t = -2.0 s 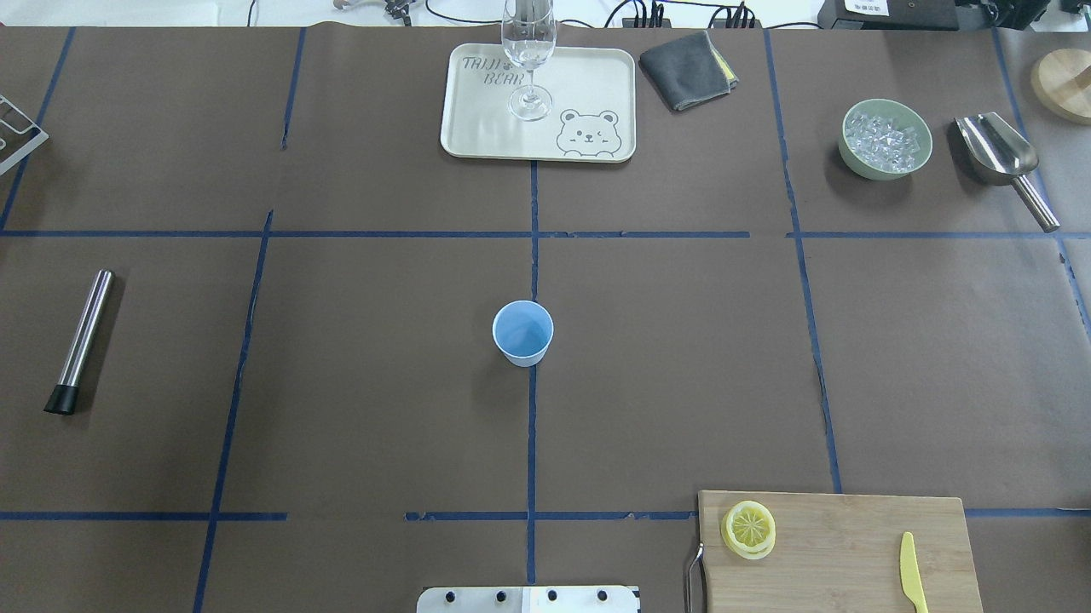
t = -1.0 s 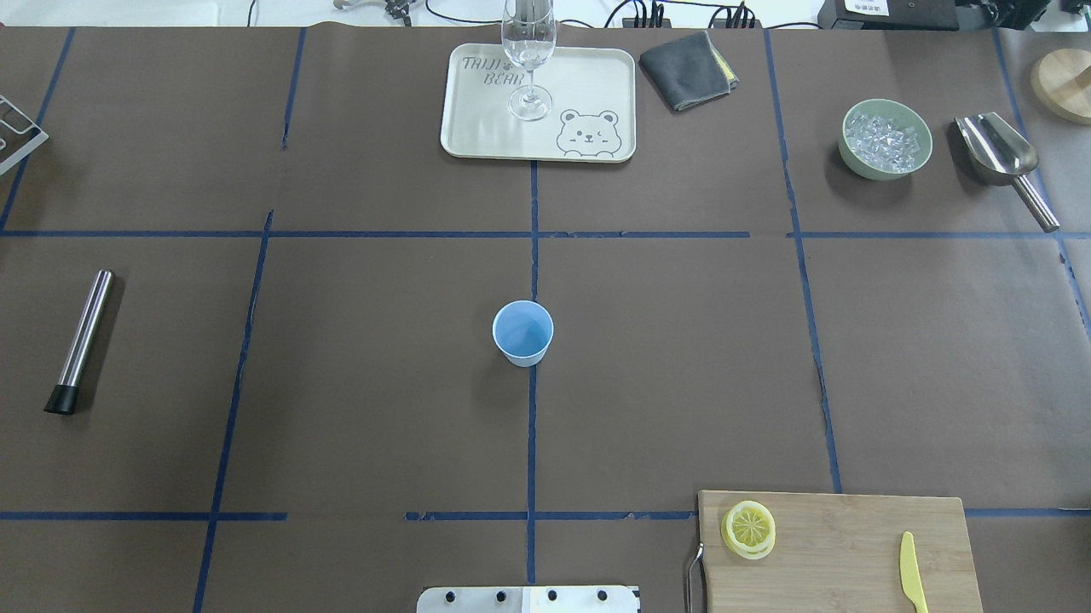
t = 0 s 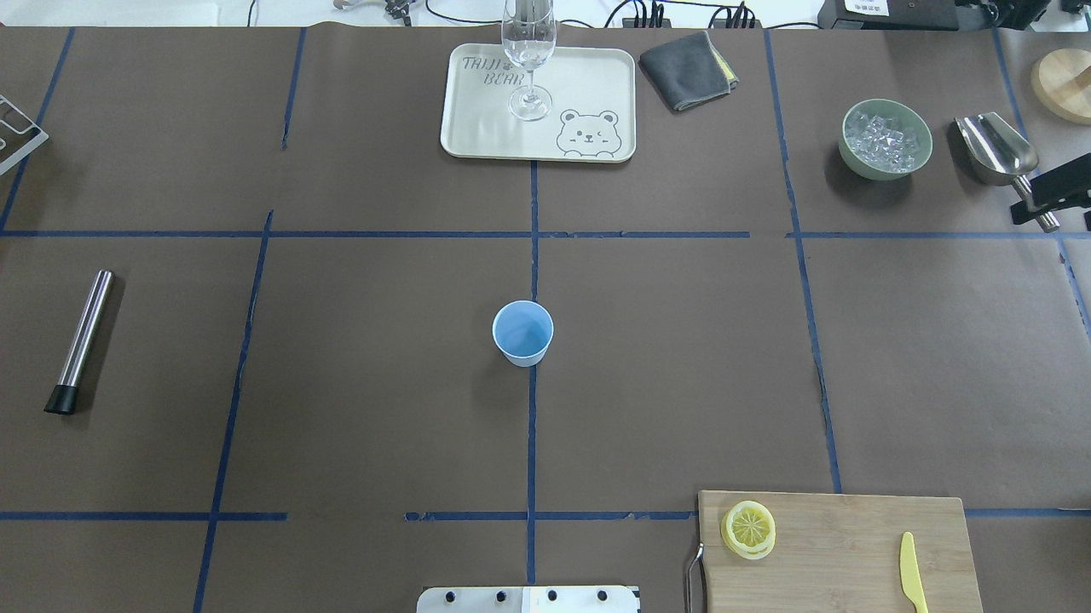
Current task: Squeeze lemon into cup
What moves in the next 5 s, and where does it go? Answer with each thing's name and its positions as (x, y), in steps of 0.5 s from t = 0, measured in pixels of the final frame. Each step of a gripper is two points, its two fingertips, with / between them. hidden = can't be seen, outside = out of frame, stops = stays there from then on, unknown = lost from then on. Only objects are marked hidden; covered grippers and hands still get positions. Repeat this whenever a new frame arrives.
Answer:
robot's left gripper: outside outside outside/(15, 194) outside/(41, 204) stops
robot's right gripper: (1016, 218)/(1085, 224) (893, 277)/(964, 287) (794, 360)/(867, 374) (725, 453)/(797, 468) (709, 498)/(780, 509) (704, 504)/(772, 515) (723, 509)/(790, 519) (719, 523)/(786, 532) (717, 528)/(785, 537) (718, 528)/(783, 536) (727, 528)/(773, 534)

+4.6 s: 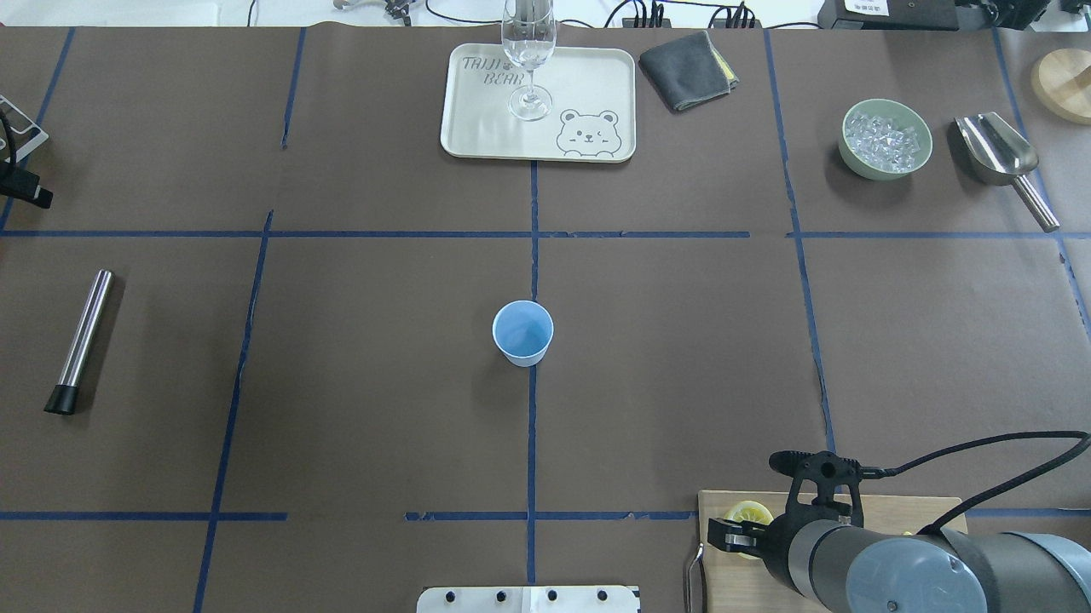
lemon slice: (750, 526) (749, 524) (748, 521) (746, 519) (743, 504) (740, 480) (679, 438) (588, 391) (544, 354) (525, 334) (524, 335)
robot's right gripper: (719, 527)/(781, 536) (728, 528)/(773, 534) (730, 526)/(770, 531) (730, 521)/(767, 526) (728, 510)/(767, 517) (728, 477)/(767, 487) (681, 431)/(720, 444) (573, 380)/(613, 394) (526, 338)/(564, 353) (509, 317)/(546, 331) (501, 304)/(538, 318)

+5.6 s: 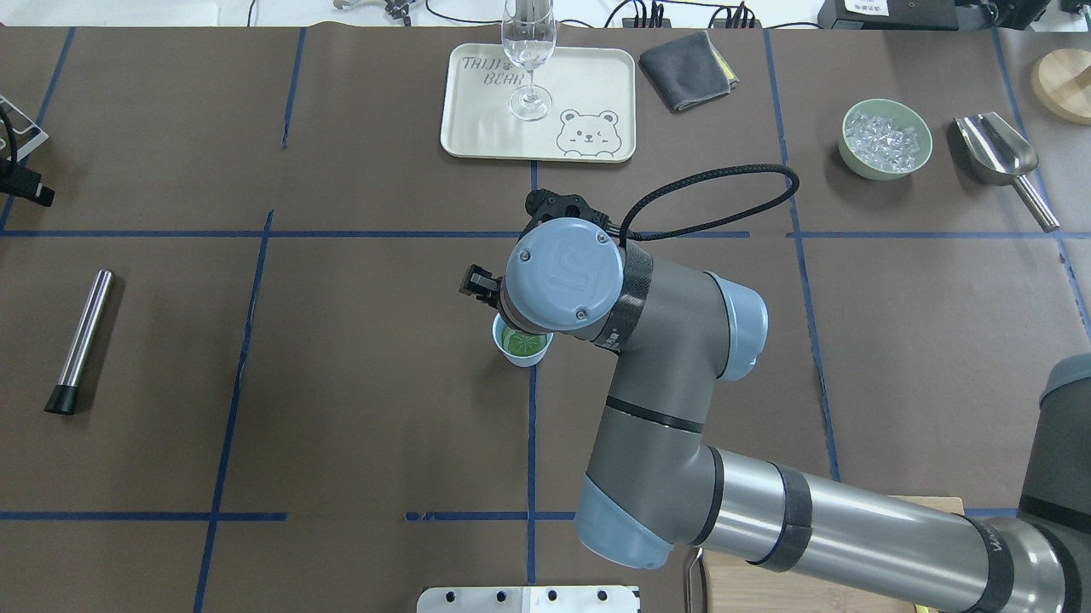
steel muddler with black tip: (82, 342) (82, 342) (82, 342) (82, 342) (82, 342) (82, 342) (81, 284) (81, 217) (80, 150) (167, 76) (262, 69)
robot's left gripper: outside/(47, 202) (12, 216)/(74, 221) (56, 266)/(116, 267) (55, 295)/(116, 296) (58, 315)/(118, 317) (74, 317)/(116, 319) (90, 313)/(108, 314) (81, 230)/(101, 233) (79, 104)/(104, 109) (155, 11)/(181, 19) (253, 5)/(279, 12)
robot's right gripper: (490, 300)/(554, 324) (503, 293)/(571, 317) (601, 250)/(674, 262) (702, 187)/(777, 193) (751, 160)/(826, 162) (758, 154)/(834, 156) (771, 142)/(847, 145) (815, 137)/(892, 139) (936, 158)/(1012, 154) (1019, 185)/outside (1086, 207)/outside

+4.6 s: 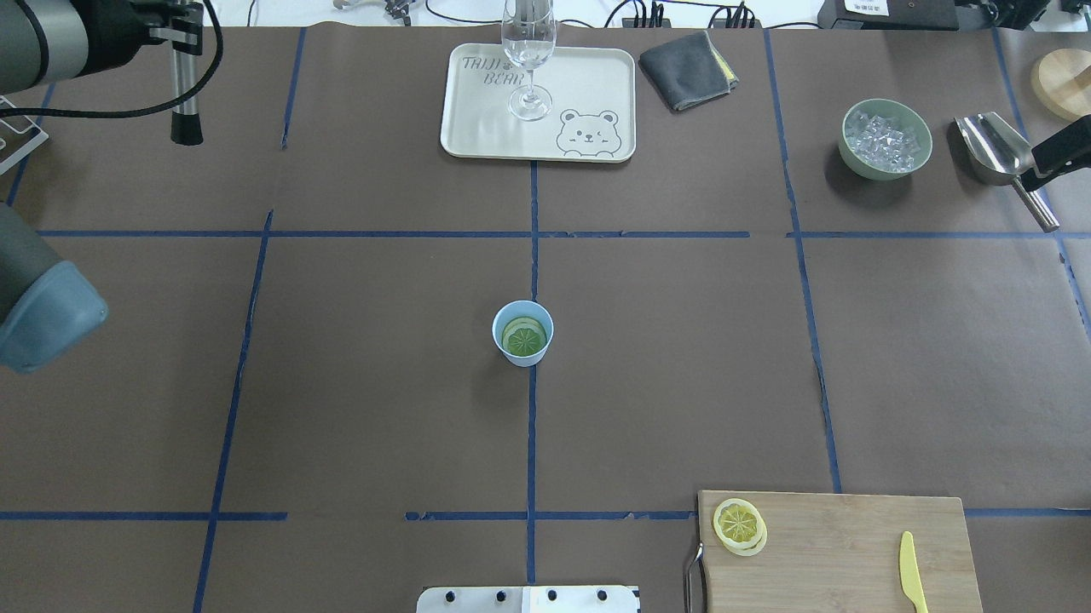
steel muddler with black tip: (184, 61) (275, 70) (326, 87) (378, 100) (434, 157) (485, 216) (501, 250) (506, 259) (510, 269) (514, 280) (518, 291)
robot's left gripper: (170, 6)/(196, 15) (260, 6)/(286, 12) (299, 20)/(326, 24) (366, 66)/(393, 67) (413, 130)/(437, 131) (472, 188)/(496, 193) (487, 218)/(511, 224) (492, 228)/(515, 234) (496, 234)/(519, 239) (505, 251)/(527, 257) (507, 263)/(528, 269)
robot's right gripper: (1027, 187)/outside outside outside outside outside outside stops

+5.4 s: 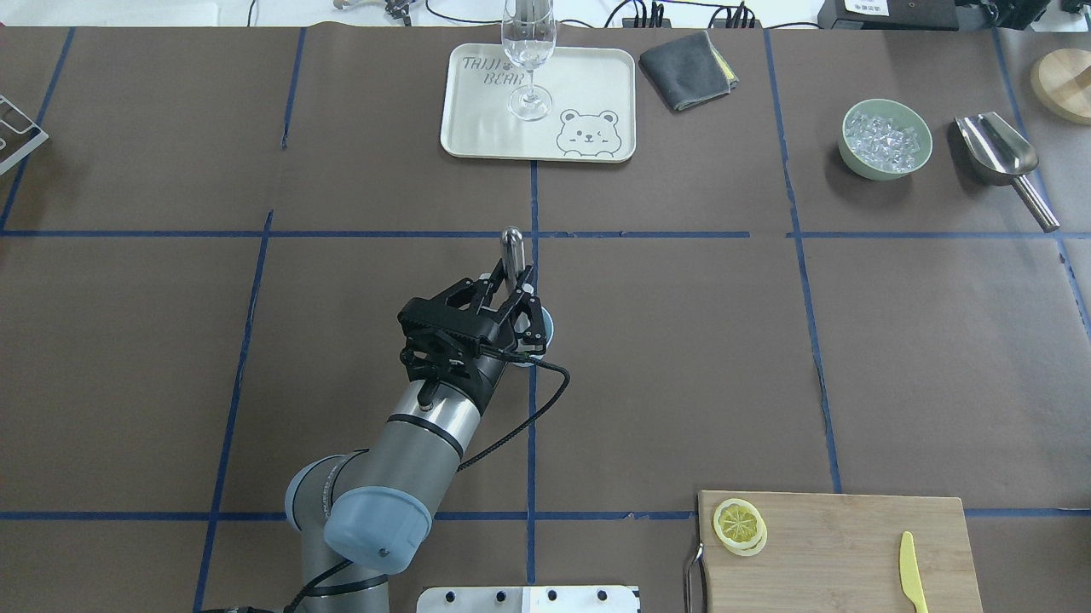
steel muddler with black tip: (518, 289) (523, 265) (510, 204) (457, 219) (405, 234) (354, 257) (308, 306) (230, 305) (151, 307) (102, 324) (102, 324)
robot's left gripper: (508, 262)/(530, 267) (517, 235)/(540, 242) (497, 171)/(523, 181) (449, 151)/(473, 163) (392, 173)/(415, 186) (356, 220)/(377, 233) (321, 279)/(341, 287) (235, 262)/(256, 265) (140, 280)/(162, 281) (94, 304)/(116, 305) (104, 298)/(125, 299)

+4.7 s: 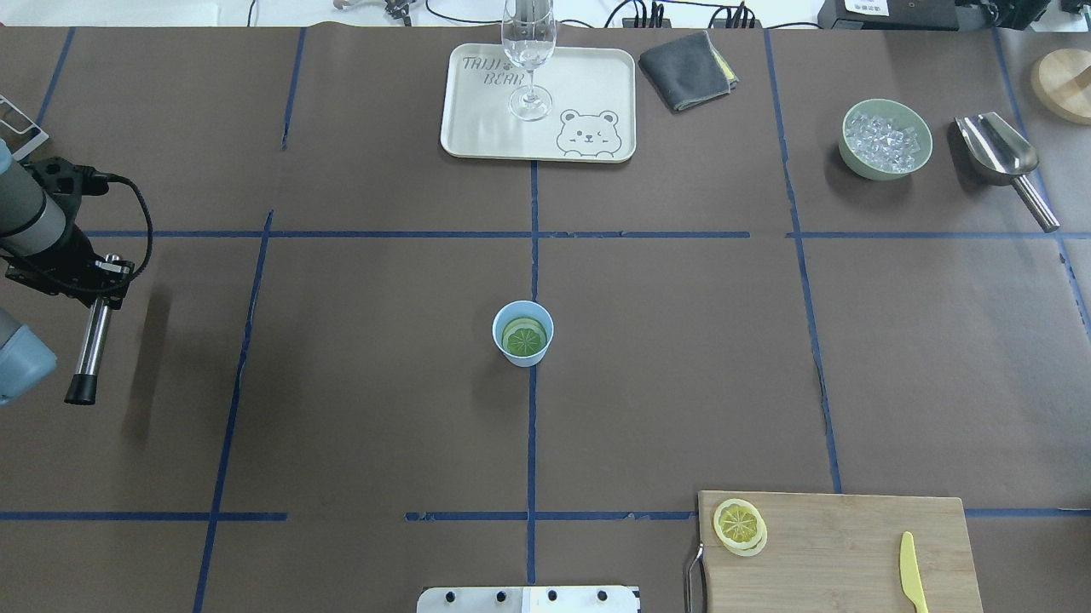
steel muddler with black tip: (95, 330) (107, 320) (118, 322) stops
robot's left gripper: (97, 304)/(118, 305) (108, 295)/(128, 296) (110, 295)/(135, 296) (87, 290)/(153, 294) (121, 258)/(188, 262) (129, 187)/(198, 190) (1, 122)/(80, 139) outside outside outside outside

